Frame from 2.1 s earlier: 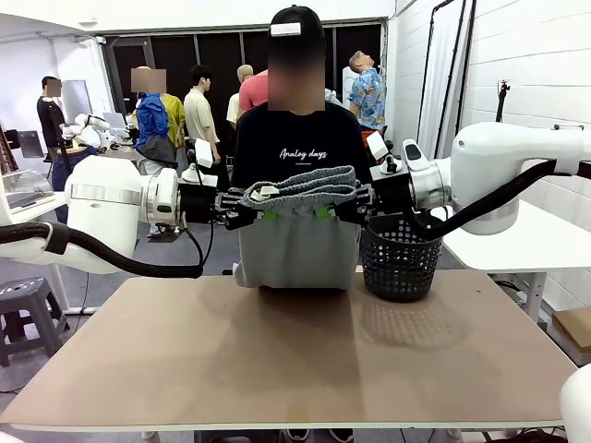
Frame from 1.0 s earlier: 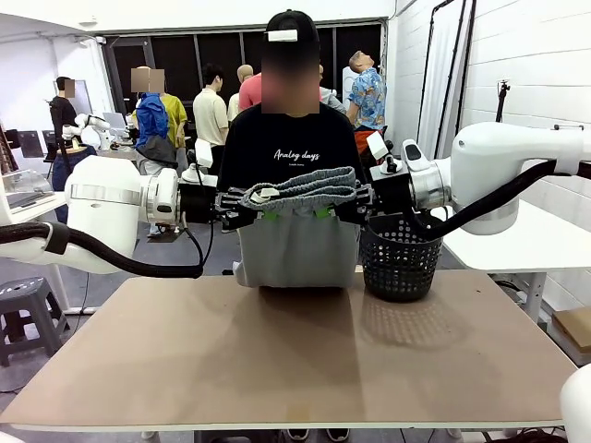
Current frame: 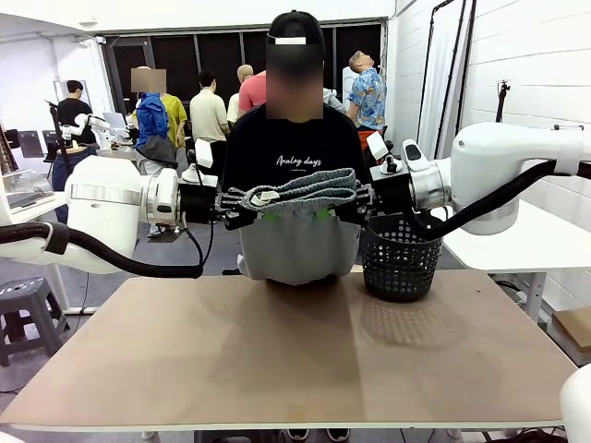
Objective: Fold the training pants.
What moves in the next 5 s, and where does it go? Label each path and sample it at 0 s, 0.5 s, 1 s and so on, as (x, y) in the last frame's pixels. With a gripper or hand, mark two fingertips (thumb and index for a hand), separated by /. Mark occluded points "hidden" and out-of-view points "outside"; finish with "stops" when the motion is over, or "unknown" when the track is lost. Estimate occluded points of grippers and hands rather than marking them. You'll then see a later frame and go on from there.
grey training pants: (297, 231) (298, 229) (298, 234) (298, 246) (299, 248) (299, 249) (299, 248) (300, 242) (300, 243) (299, 240) (299, 247)
hand on the left: outside outside outside (268, 200)/(269, 209) (269, 191)/(271, 201) (270, 187)/(273, 196) (272, 182)/(275, 190) (273, 155)/(278, 162) (273, 155)/(278, 164) (257, 148)/(265, 158) (250, 158)/(258, 170)
hand on the right: outside outside outside (337, 198)/(333, 207) (336, 189)/(332, 197) (337, 185)/(332, 193) (340, 183)/(334, 190) (339, 163)/(330, 168) (340, 160)/(333, 166) (335, 149)/(329, 158) (331, 157)/(327, 165)

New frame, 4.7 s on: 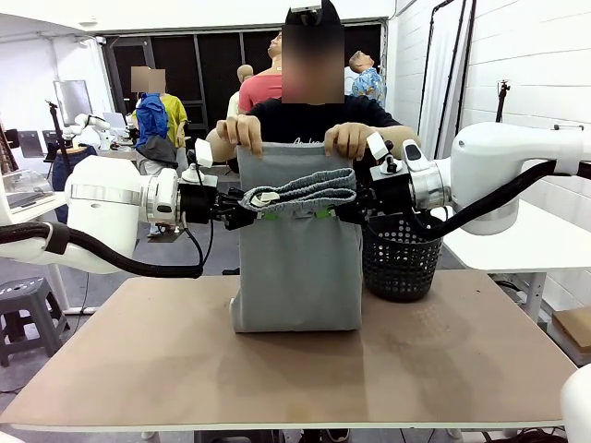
grey training pants: (299, 239) (299, 253) stops
hand on the left: (250, 145)/(260, 156) (249, 167)/(258, 179) (251, 170)/(258, 183) (256, 164)/(266, 169) (272, 167)/(284, 173) (291, 173)/(303, 182) (299, 173)/(310, 187) stops
hand on the right: (333, 144)/(328, 155) (329, 165)/(326, 172) (317, 180)/(313, 207) (310, 176)/(304, 193) (312, 172)/(305, 185) (316, 170)/(308, 182) (332, 139)/(336, 129) outside outside outside outside

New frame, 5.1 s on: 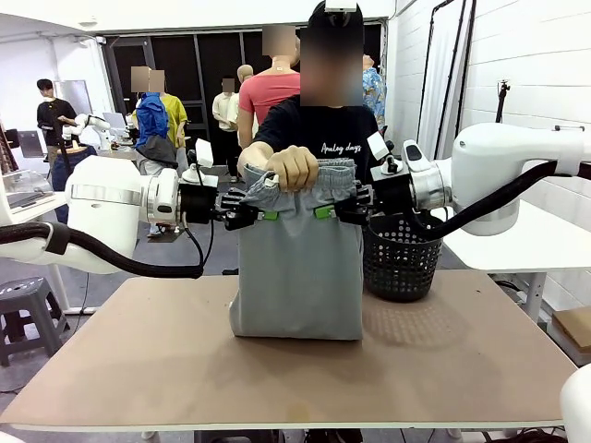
robot's left gripper: (277, 213)/(277, 212) (274, 219)/(273, 207) (268, 223)/(267, 202) (267, 223)/(265, 202) (260, 221)/(257, 200) (256, 223)/(253, 203) (256, 221)/(252, 201) (258, 223)/(254, 203) (261, 223)/(258, 203) (270, 224)/(268, 204) (277, 227)/(277, 208)
robot's right gripper: (316, 210)/(316, 212) (320, 204)/(320, 217) (327, 199)/(328, 220) (329, 197)/(329, 217) (333, 200)/(331, 219) (346, 196)/(342, 215) (352, 191)/(346, 210) (354, 190)/(347, 208) (345, 206)/(344, 222) (340, 210)/(339, 226) (325, 211)/(323, 226)

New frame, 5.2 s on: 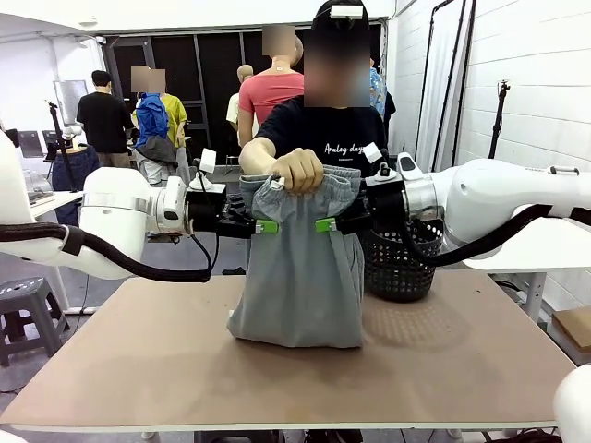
hand on the left: (308, 174)/(317, 188) (304, 172)/(313, 187) (301, 170)/(310, 186) (300, 168)/(309, 185) (298, 172)/(307, 188) (300, 175)/(306, 192) (320, 161)/(310, 184) (334, 127)/(323, 125) (335, 140)/(331, 150) outside outside
robot's left gripper: (278, 227)/(280, 208) (274, 221)/(280, 204) (280, 224)/(283, 208) (286, 210)/(287, 201) (283, 210)/(283, 208) stops
robot's right gripper: (319, 209)/(317, 225) (315, 202)/(313, 218) (314, 202)/(311, 218) (307, 204)/(305, 212) (305, 210)/(304, 212) stops

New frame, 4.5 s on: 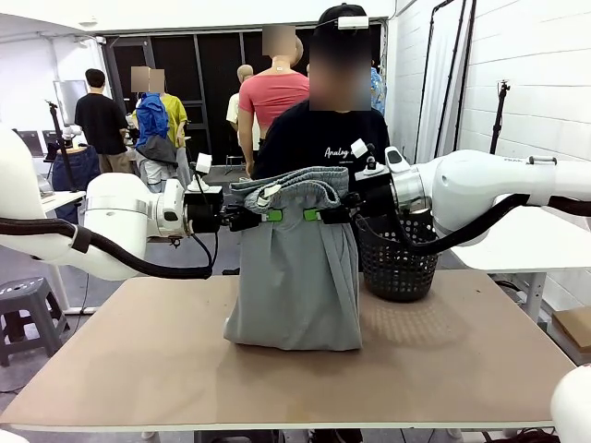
grey training pants: (295, 261) (295, 261) (295, 261) (295, 261) (295, 261) (295, 261) (295, 260) (296, 245) (293, 231) (289, 219) (287, 238)
black plastic basket: (401, 255) (401, 255) (401, 255) (401, 255) (401, 255) (401, 254) (402, 248) (404, 228) (455, 194) (479, 206) (480, 209)
hand on the left: outside outside outside outside outside outside (359, 222)/(368, 237) (391, 212)/(395, 225) (452, 188)/(463, 199) (490, 191)/(493, 203) (448, 209)/(456, 224)
hand on the right: outside outside outside outside outside (406, 213)/(416, 222) (406, 209)/(416, 221) (405, 195)/(416, 205) (445, 173)/(457, 180) (464, 181)/(478, 188) outside
robot's left gripper: (282, 214)/(282, 213) (282, 214)/(282, 213) (282, 214)/(282, 213) (282, 214)/(282, 213) (282, 214)/(282, 213) (282, 214)/(282, 213) (283, 213)/(283, 212) (284, 188)/(283, 187) (284, 163)/(284, 162) (283, 146)/(282, 144) (279, 180)/(278, 178)
robot's right gripper: (305, 214)/(304, 215) (305, 214)/(304, 215) (305, 214)/(304, 215) (305, 214)/(304, 215) (305, 214)/(304, 215) (305, 214)/(304, 215) (305, 213)/(305, 214) (304, 192)/(303, 193) (297, 170)/(297, 172) (294, 158)/(293, 160) (297, 188)/(297, 190)

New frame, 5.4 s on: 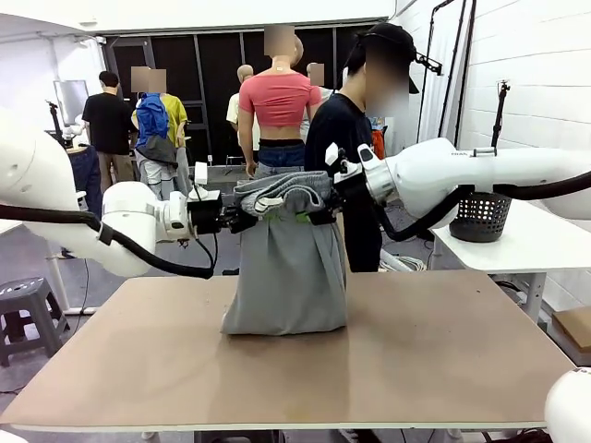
grey training pants: (287, 257) (289, 283) (288, 292) (288, 296) (288, 303) (288, 310) (288, 318) stops
hand on the left: (351, 245)/(346, 259) (356, 250)/(355, 267) (361, 249)/(362, 266) (380, 236)/(387, 253) (390, 236)/(396, 251) (396, 239)/(401, 254) (402, 242)/(406, 256) (404, 245)/(407, 258) (402, 246)/(404, 260) stops
robot's left gripper: (277, 210)/(277, 208) (274, 245)/(275, 244) (276, 265)/(276, 264) (278, 269)/(278, 268) (276, 301)/(277, 301) (277, 304)/(277, 304) (275, 292)/(275, 292) (278, 293)/(277, 293) (279, 288)/(279, 288) (279, 295)/(279, 296) (280, 299)/(279, 300)
robot's right gripper: (297, 215)/(297, 216) (300, 257)/(300, 258) (304, 277)/(304, 278) (303, 278)/(303, 279) (305, 306)/(306, 306) (303, 309)/(303, 308) (298, 295)/(297, 294) (298, 296)/(297, 295) (299, 292)/(298, 291) (297, 297)/(297, 296) (298, 300)/(297, 298)

